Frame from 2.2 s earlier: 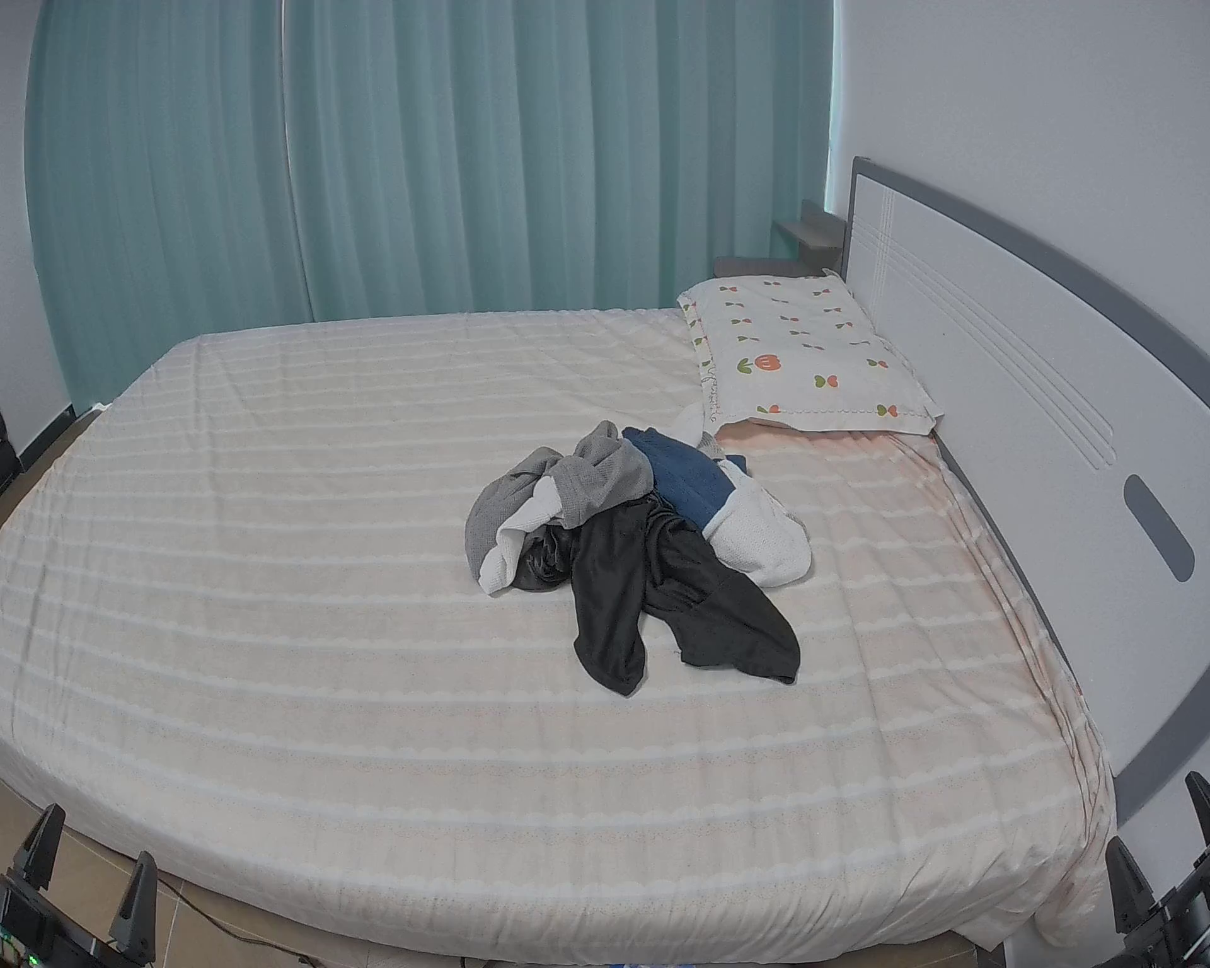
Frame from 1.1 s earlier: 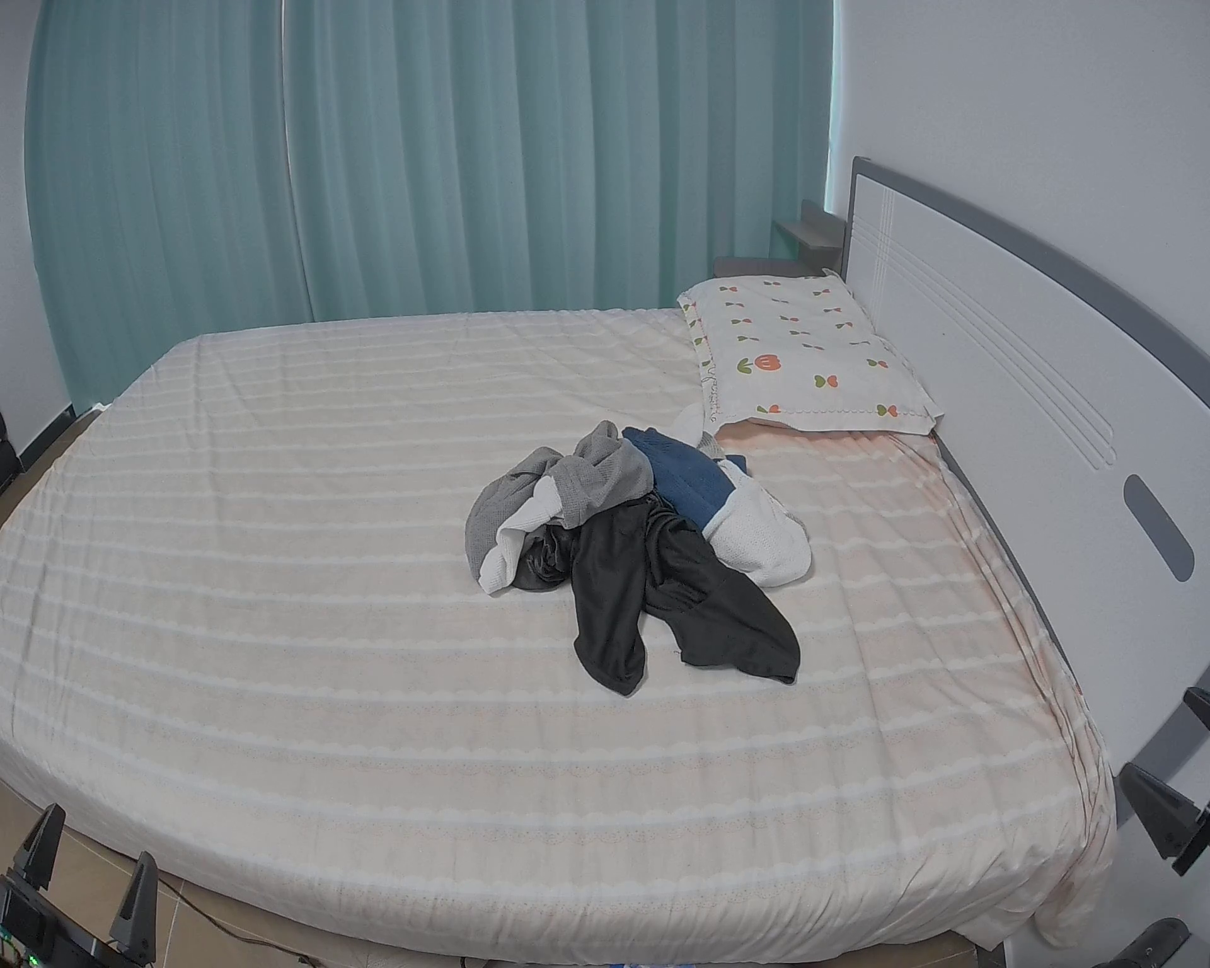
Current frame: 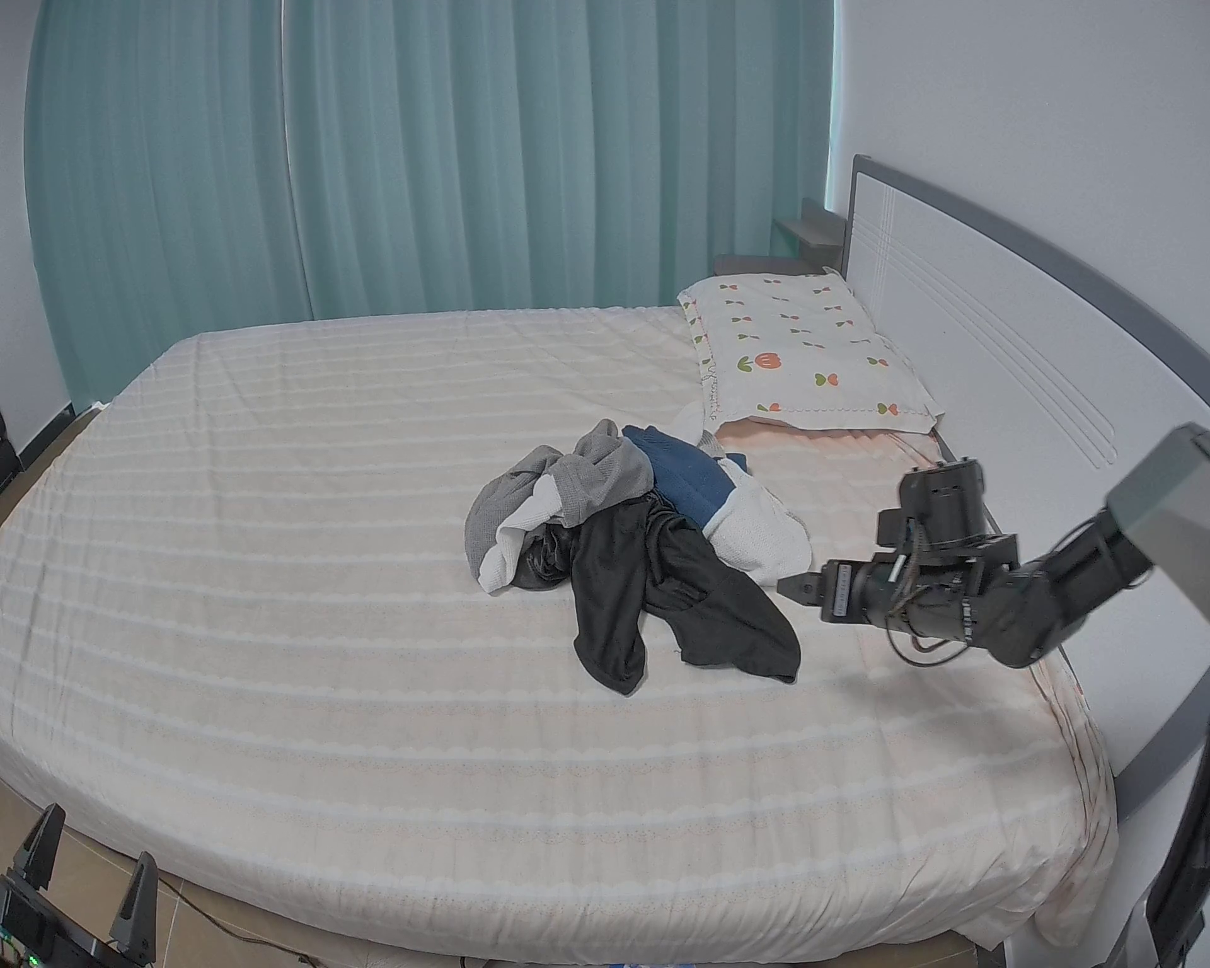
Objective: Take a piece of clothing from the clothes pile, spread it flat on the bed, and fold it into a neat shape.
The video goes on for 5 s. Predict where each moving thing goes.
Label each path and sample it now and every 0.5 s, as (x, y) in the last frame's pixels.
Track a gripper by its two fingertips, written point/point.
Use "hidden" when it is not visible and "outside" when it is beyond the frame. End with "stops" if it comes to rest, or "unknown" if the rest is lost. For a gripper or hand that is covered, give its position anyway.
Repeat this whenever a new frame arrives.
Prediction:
black T-shirt: (671, 594) (671, 594) (671, 594) (671, 593) (672, 594) (677, 605) (684, 612) (699, 602) (714, 592) (729, 564) (749, 545)
robot's left gripper: (60, 807)/(146, 854) (60, 807)/(146, 855) (60, 807)/(146, 855) (60, 807)/(146, 855) (60, 807)/(146, 855) (65, 807)/(154, 861) (5, 711)/(84, 785) (163, 664)/(254, 752) (382, 626)/(490, 664) (578, 648)/(688, 656) (576, 616)/(676, 602)
robot's right gripper: (786, 578)/(865, 584) (742, 590)/(813, 602) (729, 617)/(795, 633) (724, 623)/(752, 627) (750, 611)/(755, 612) (762, 593)/(767, 594) (758, 576)/(764, 576) (777, 565)/(783, 566) (816, 516)/(821, 517) (809, 374)/(814, 378) (851, 353)/(855, 357)

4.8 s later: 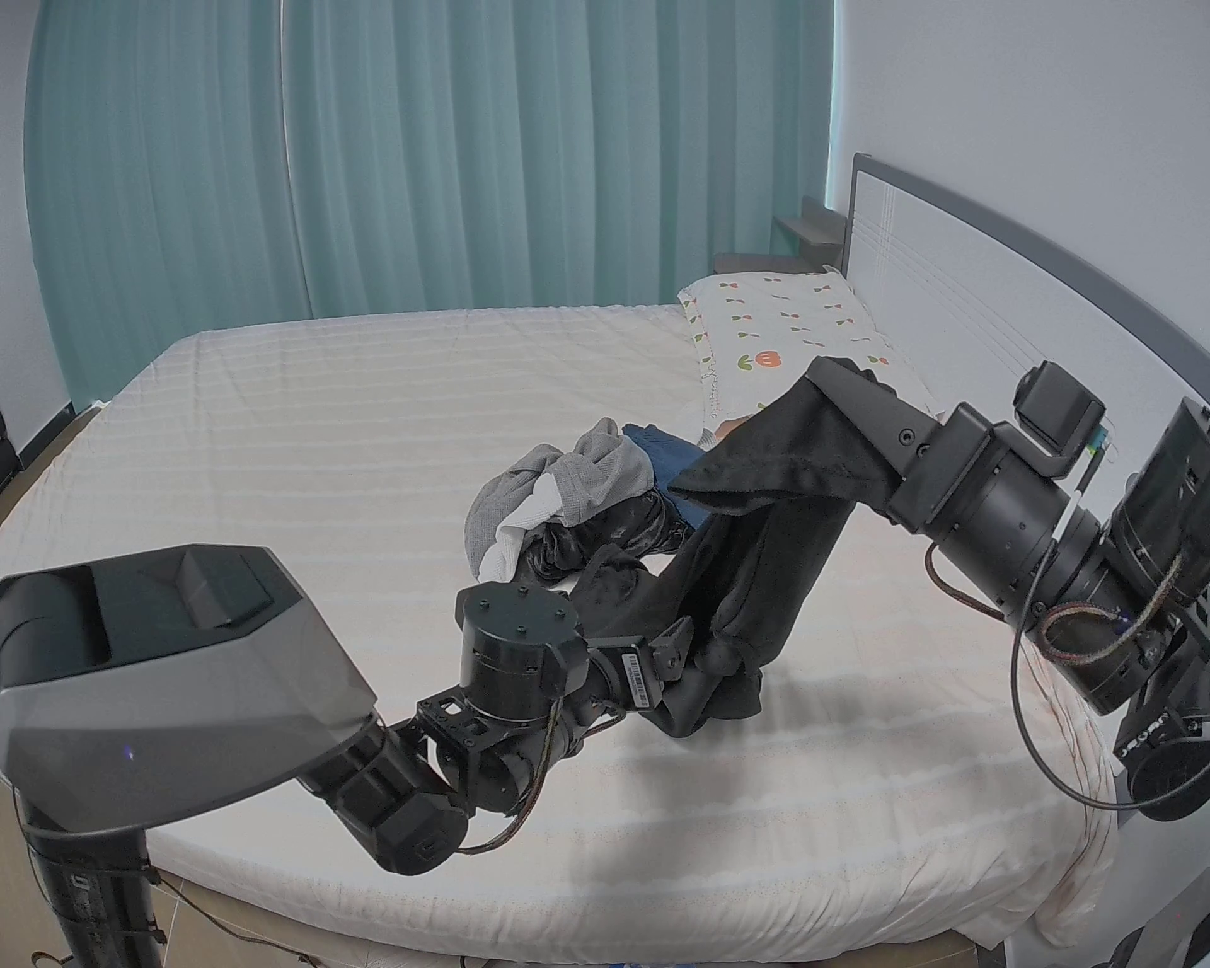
black T-shirt: (741, 548) (760, 541) (781, 533) (768, 577) (740, 644) (697, 696) (660, 736) (652, 729) (647, 724) (640, 716) (638, 713)
robot's left gripper: (579, 629)/(683, 621) (579, 612)/(675, 597) (577, 644)/(663, 613) (600, 657)/(628, 639) (566, 651)/(571, 646) (516, 667)/(520, 660) (506, 685)/(508, 677) (502, 701)/(505, 694) (503, 708)/(506, 701) (482, 688)/(484, 680) (475, 678)/(476, 670)
robot's right gripper: (828, 356)/(833, 360) (870, 335)/(873, 339) (915, 238)/(917, 244) (897, 311)/(900, 316) (874, 459)/(877, 463) (852, 592)/(855, 595) (837, 653)/(841, 656) (824, 674)/(828, 677) (822, 679)/(825, 682) (821, 679)/(825, 682) (824, 664)/(828, 667)

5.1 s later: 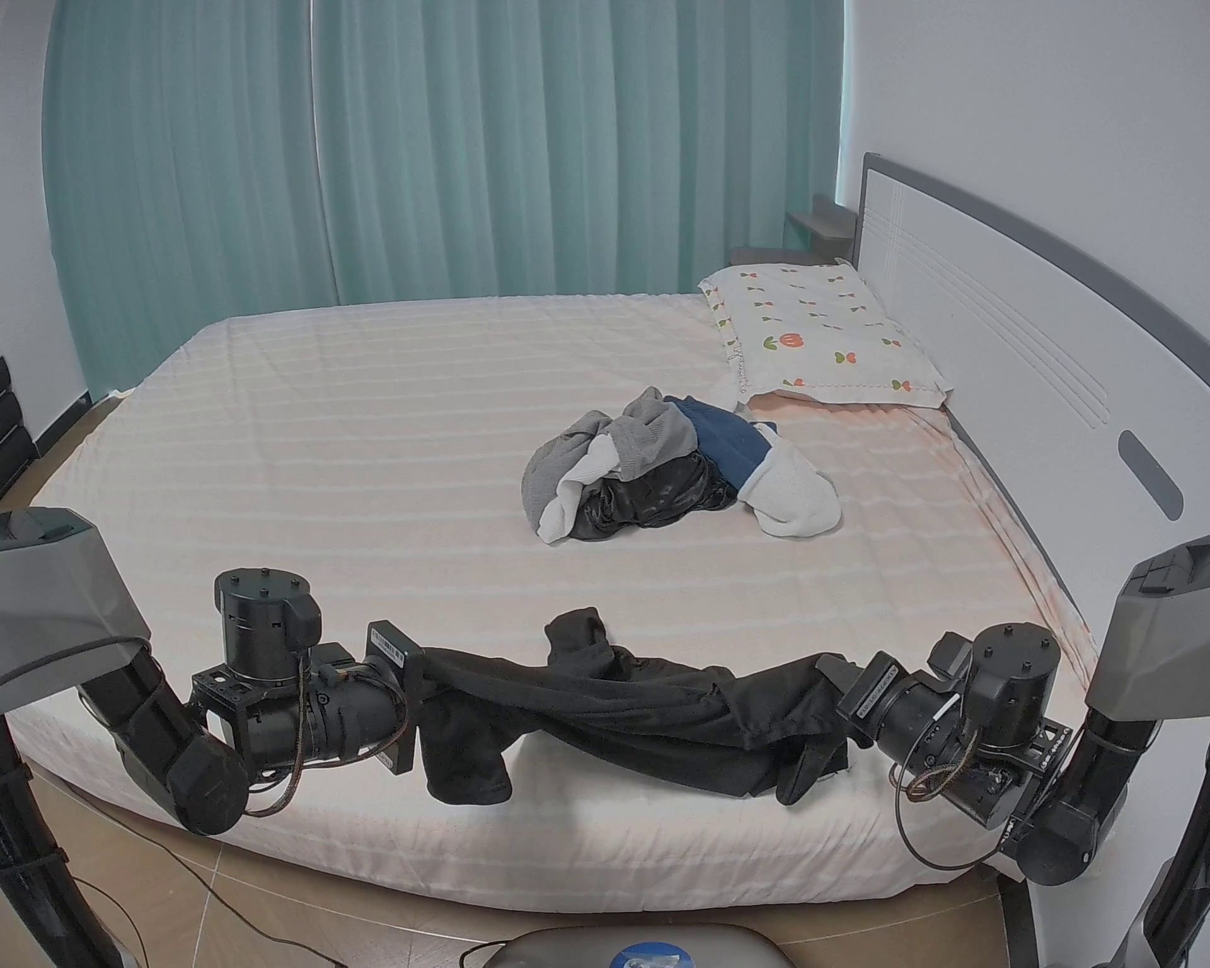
black T-shirt: (637, 713) (639, 715) (637, 710) (635, 707) (635, 707) (639, 713) (646, 697) (657, 638) (657, 569) (674, 561) (690, 552)
robot's left gripper: (474, 677)/(476, 669) (471, 667)/(472, 659) (469, 664)/(470, 655) (472, 668)/(473, 660) (473, 669)/(474, 661) (478, 673)/(480, 665) (483, 674)/(484, 666) (433, 605)/(436, 598) (398, 529)/(401, 519) (423, 475)/(426, 465) (465, 500)/(468, 492)
robot's right gripper: (827, 655)/(831, 659) (828, 632)/(832, 636) (831, 627)/(834, 631) (834, 616)/(837, 620) (834, 613)/(837, 617) (835, 619)/(838, 623) (851, 615)/(855, 619) (938, 477)/(941, 482) (1028, 231)/(1029, 239) (996, 158)/(998, 166) (919, 234)/(922, 240)

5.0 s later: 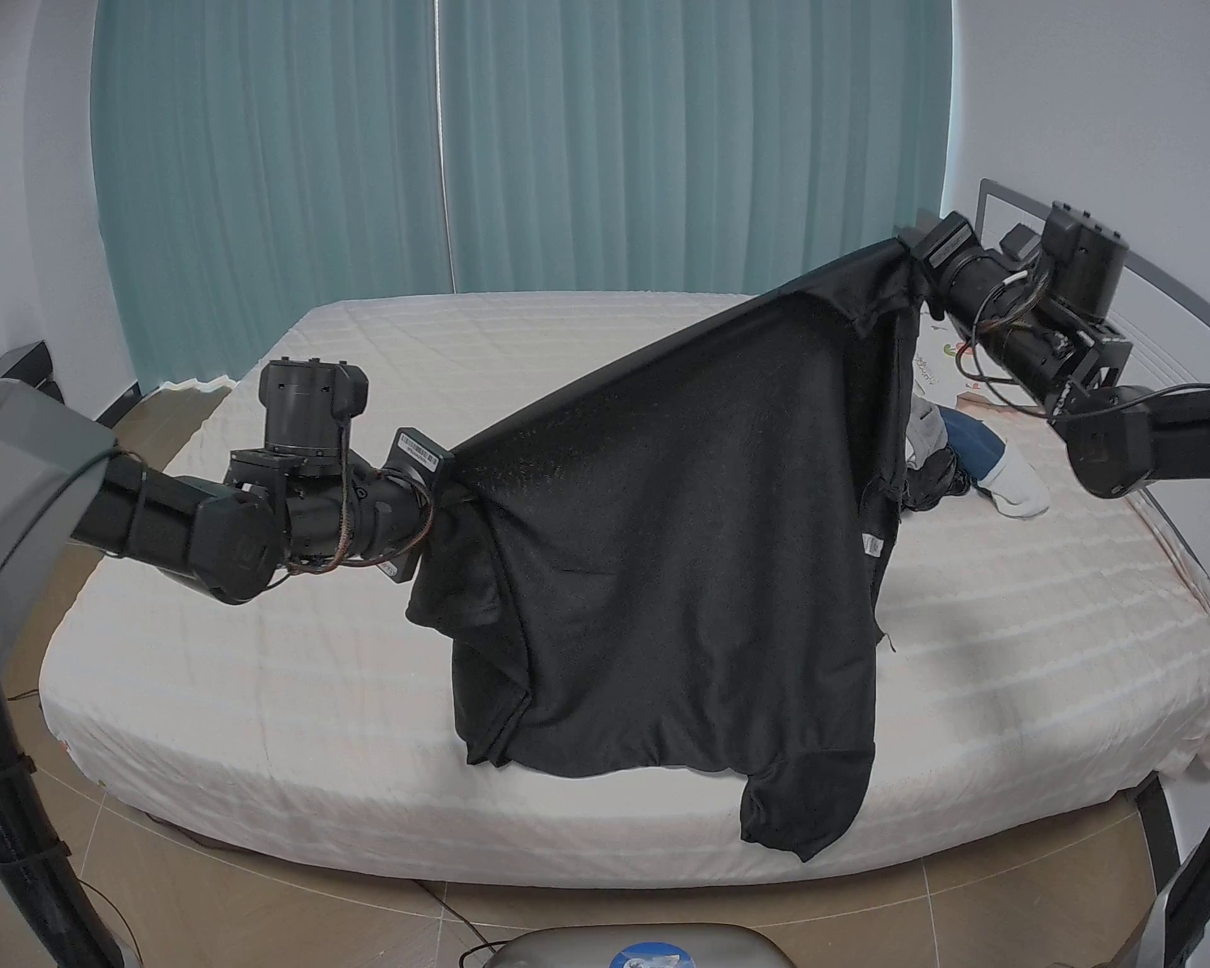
black T-shirt: (690, 552) (686, 615) (681, 678) (684, 698) (688, 708) (692, 718) (692, 718) (692, 718) (692, 718) (690, 703) (688, 669)
robot's left gripper: (465, 500)/(468, 492) (493, 549)/(496, 542) (500, 581)/(510, 557) (463, 617)/(501, 546) (450, 618)/(491, 545) (434, 616)/(465, 535) (453, 695)/(490, 613) (472, 724)/(510, 643) (460, 733)/(501, 656) (458, 743)/(501, 668) (452, 726)/(509, 667)
robot's right gripper: (919, 234)/(922, 240) (858, 361)/(861, 365) (817, 461)/(832, 475) (801, 518)/(858, 555) (834, 488)/(883, 530) (820, 502)/(873, 536) (815, 522)/(854, 571) (848, 539)/(885, 597) (866, 626)/(902, 684) (835, 692)/(877, 743) (852, 686)/(891, 736)

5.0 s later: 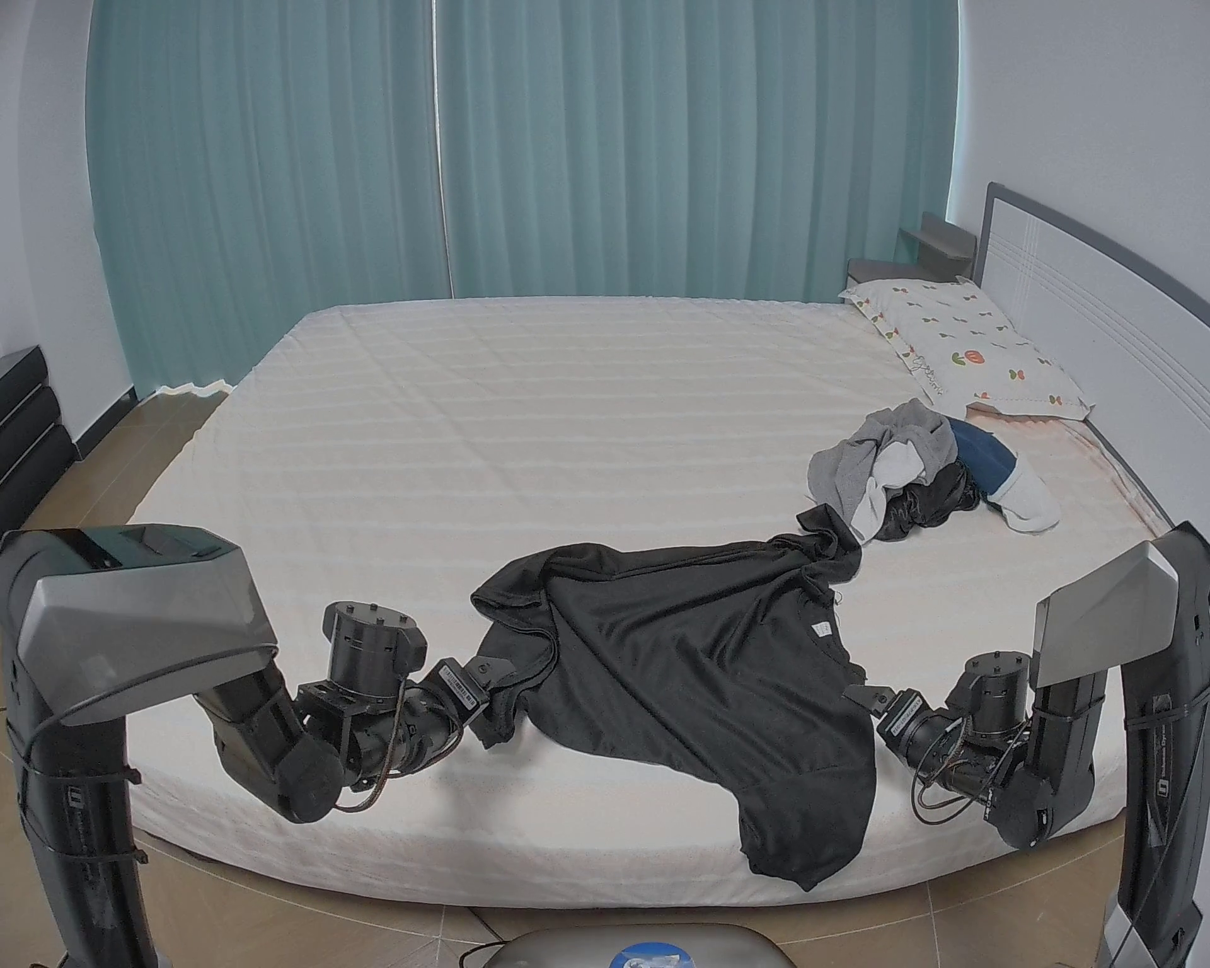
black T-shirt: (688, 669) (688, 665) (688, 665) (682, 671) (672, 685) (669, 690) (676, 698) (681, 706) (682, 713) (681, 718) (681, 735)
robot's left gripper: (452, 726)/(509, 667) (458, 722)/(523, 676) (476, 710)/(494, 699) (432, 745)/(435, 743) (375, 778)/(378, 775) (369, 776)/(372, 773) (370, 777)/(373, 774) (374, 786)/(378, 783) (351, 810)/(413, 767) (363, 784)/(415, 728) (410, 707)/(458, 645)
robot's right gripper: (852, 686)/(891, 736) (846, 688)/(885, 738) (845, 691)/(885, 741) (856, 700)/(895, 750) (857, 724)/(901, 767) (834, 735)/(881, 762) (889, 773)/(893, 775) (911, 776)/(917, 778) (887, 726)/(926, 767) (879, 696)/(911, 746) (875, 700)/(908, 750)

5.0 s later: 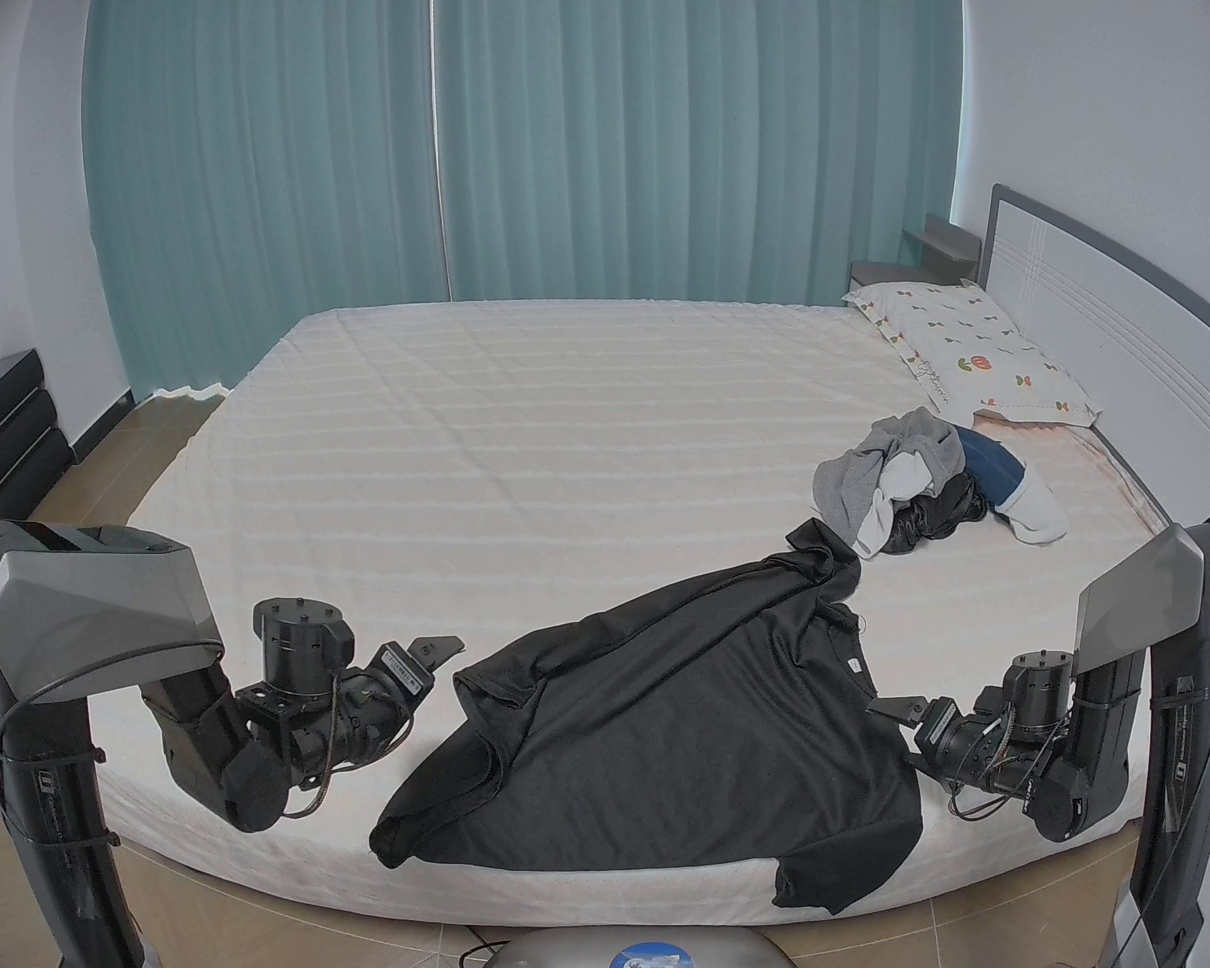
black T-shirt: (681, 735) (681, 735) (681, 735) (679, 734) (633, 713) stops
robot's left gripper: (410, 707)/(458, 645) (487, 683)/(547, 628) (489, 706)/(554, 660) (499, 651)/(504, 648) (397, 550)/(398, 546) (384, 553)/(393, 533) (380, 598)/(410, 533) (369, 575)/(372, 497) (347, 539)/(334, 461) (364, 564)/(377, 491) (343, 605)/(391, 553)

